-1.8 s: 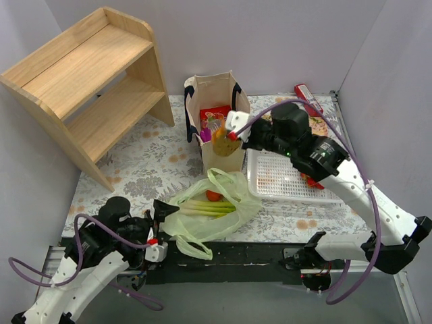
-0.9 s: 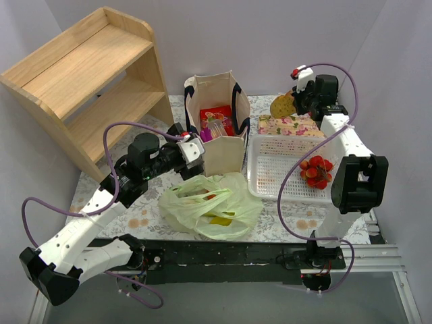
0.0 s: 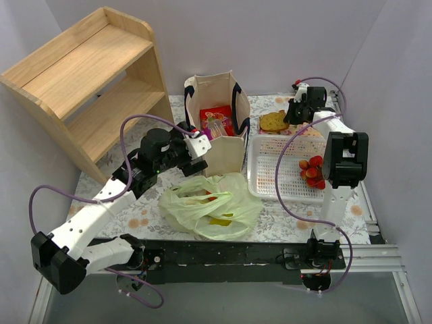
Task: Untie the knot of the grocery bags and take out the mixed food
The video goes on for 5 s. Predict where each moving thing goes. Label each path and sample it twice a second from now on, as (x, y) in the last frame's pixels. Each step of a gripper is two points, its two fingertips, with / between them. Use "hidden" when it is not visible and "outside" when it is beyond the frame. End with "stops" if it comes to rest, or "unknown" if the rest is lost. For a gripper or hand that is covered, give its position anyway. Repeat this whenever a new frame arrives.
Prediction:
robot's left gripper: (190, 134)/(203, 159) (190, 133)/(203, 158) (190, 133)/(203, 157) (182, 136)/(197, 157) (196, 178)/(197, 206) (225, 184)/(226, 206) (225, 194)/(225, 212) (220, 193)/(220, 195) (178, 183)/(178, 185) (164, 216)/(164, 217) (178, 205)/(178, 206)
robot's right gripper: (286, 120)/(286, 120) (287, 122)/(291, 122) (282, 117)/(291, 117) (242, 121)/(250, 108) (240, 182)/(244, 168) (266, 165)/(275, 153) (259, 175)/(267, 162) (254, 174)/(261, 161) (211, 193)/(211, 182) (242, 228)/(242, 217) (206, 200)/(206, 190)

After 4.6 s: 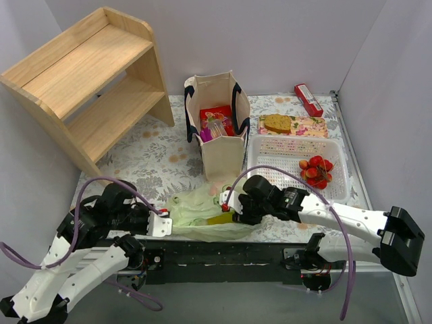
light green plastic bag: (211, 212) (211, 213) (212, 214) (210, 213) (208, 211) (207, 209) (212, 210) (219, 208) (213, 203) (212, 204) (210, 200)
celery bunch: hidden hidden (211, 212) hidden hidden hidden hidden hidden (216, 196) (220, 201) (211, 173)
robot's left gripper: (162, 221)/(162, 222) (180, 201)/(180, 202) (169, 216)/(169, 217) (165, 222)/(165, 223) (158, 225)/(158, 226) (161, 223)/(160, 224) (161, 213)/(161, 214) (153, 187)/(153, 189) (158, 190)/(158, 192) (142, 192)/(142, 194) (148, 178)/(152, 194)
robot's right gripper: (240, 222)/(240, 211) (197, 195)/(198, 185) (204, 201)/(203, 187) (200, 234)/(199, 229) (197, 222)/(197, 215) (193, 212)/(195, 195) (204, 211)/(204, 210) (216, 204)/(216, 203) (203, 193)/(203, 191) (216, 200)/(215, 198) (199, 186)/(198, 183)

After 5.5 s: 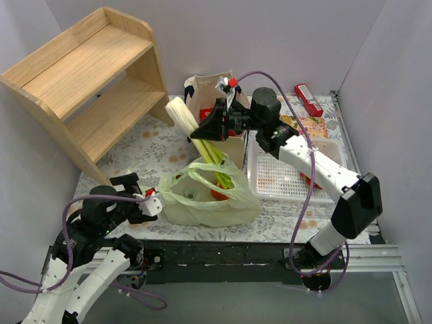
celery bunch: (201, 142) (215, 81) (280, 73) (311, 119) (308, 137) (308, 142) (306, 145) (304, 144) (303, 142) (305, 145) (305, 150)
robot's left gripper: (134, 174)/(147, 200) (128, 173)/(148, 193) (122, 163)/(146, 179) (126, 155)/(149, 172) (126, 155)/(150, 173) (125, 159)/(149, 176) (128, 161)/(151, 178) (128, 162)/(152, 179) stops
robot's right gripper: (190, 134)/(191, 132) (195, 40)/(195, 37) (287, 54)/(290, 52) (309, 101)/(310, 99) (294, 139)/(294, 136) (292, 145)/(291, 143) (287, 148)/(286, 146) (285, 158)/(285, 156) (284, 148)/(283, 146) (290, 149)/(289, 147) (293, 159)/(290, 137)

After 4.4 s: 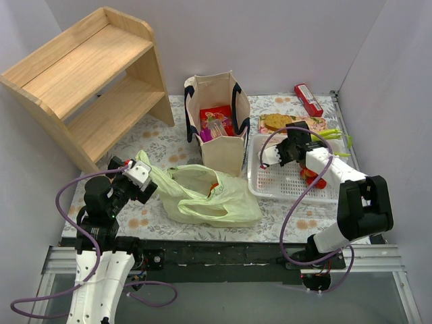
light green plastic bag: (207, 196) (207, 197) (207, 198) (207, 199) (206, 200) (199, 196) (185, 189) (163, 190) (152, 193) (156, 194) (159, 196)
orange-red vegetable: (219, 192) (219, 192) (218, 191) (217, 191) hidden (210, 191) (194, 192) (177, 192) (169, 191) (171, 191) (172, 193)
yellow fruit: hidden hidden hidden hidden hidden hidden (186, 199) (164, 197) (153, 197) stops
robot's left gripper: (128, 162)/(152, 179) (129, 163)/(153, 179) (132, 164)/(156, 181) (141, 164)/(161, 184) (151, 158)/(169, 181) (166, 152)/(177, 173) (145, 144)/(165, 166) (114, 131)/(145, 152) (136, 152)/(155, 172) (150, 160)/(162, 176) (133, 155)/(155, 174)
robot's right gripper: (289, 149)/(288, 147) (294, 162)/(289, 141) (266, 145)/(271, 121) (203, 166)/(203, 137) (195, 175)/(195, 171) (184, 163)/(184, 163) (158, 145)/(158, 145) (145, 150)/(145, 150) (150, 158)/(150, 158) (160, 160)/(160, 160) (161, 157)/(161, 157)

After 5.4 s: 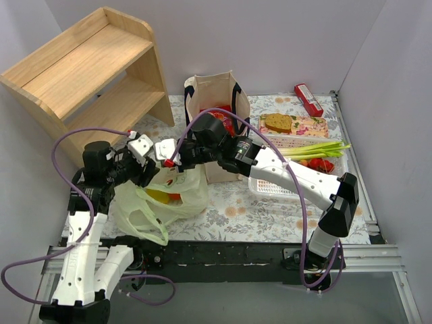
light green plastic bag: (160, 199) (158, 190) (156, 187) (156, 186) (158, 188) (154, 186) (153, 186) (155, 186) (155, 185) stops
orange-red vegetable: (173, 195) hidden hidden hidden (156, 179) (160, 173) (159, 174) (160, 174) (159, 172) stops
yellow fruit: (157, 196) (157, 195) (154, 196) (156, 194) (162, 190) hidden (155, 186) (157, 186) hidden hidden hidden
robot's left gripper: (150, 159)/(160, 168) (153, 155)/(154, 156) (149, 153)/(150, 153) (143, 152)/(144, 153) (151, 177)/(152, 178) (151, 167)/(152, 168) (152, 163)/(153, 164) (155, 162)/(155, 163) (158, 162)/(159, 162) (158, 162)/(159, 163) (153, 168)/(154, 168)
robot's right gripper: (163, 161)/(163, 160) (183, 194)/(181, 180) (150, 182)/(149, 171) (179, 184)/(179, 179) (178, 184)/(178, 178) (160, 195)/(160, 191) (165, 220)/(164, 213) (175, 200)/(175, 196) (160, 181)/(160, 181) (179, 161)/(179, 161) (161, 171)/(161, 169)

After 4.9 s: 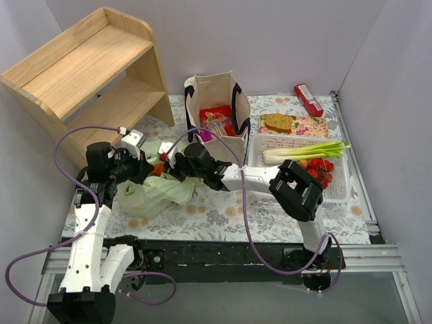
orange-red vegetable: (158, 169) hidden (156, 169) (161, 172) (164, 174) (164, 175) (165, 176) (164, 176) hidden (175, 175) (180, 177)
robot's left gripper: (154, 167)/(155, 167) (149, 167)/(150, 168) (152, 167)/(152, 167) (148, 175)/(149, 175) (143, 177)/(155, 188) (148, 182)/(152, 185) (151, 184)/(152, 184) (155, 183)/(156, 183) (154, 181)/(155, 182) (151, 177)/(152, 178) (153, 174)/(154, 175)
robot's right gripper: (164, 170)/(164, 169) (144, 180)/(151, 168) (142, 179)/(143, 178) (181, 172)/(181, 172) (183, 186)/(183, 186) (166, 187)/(167, 177) (167, 185)/(165, 174) (161, 178)/(159, 164) (162, 176)/(160, 167) (176, 179)/(175, 168) (185, 162)/(187, 149)

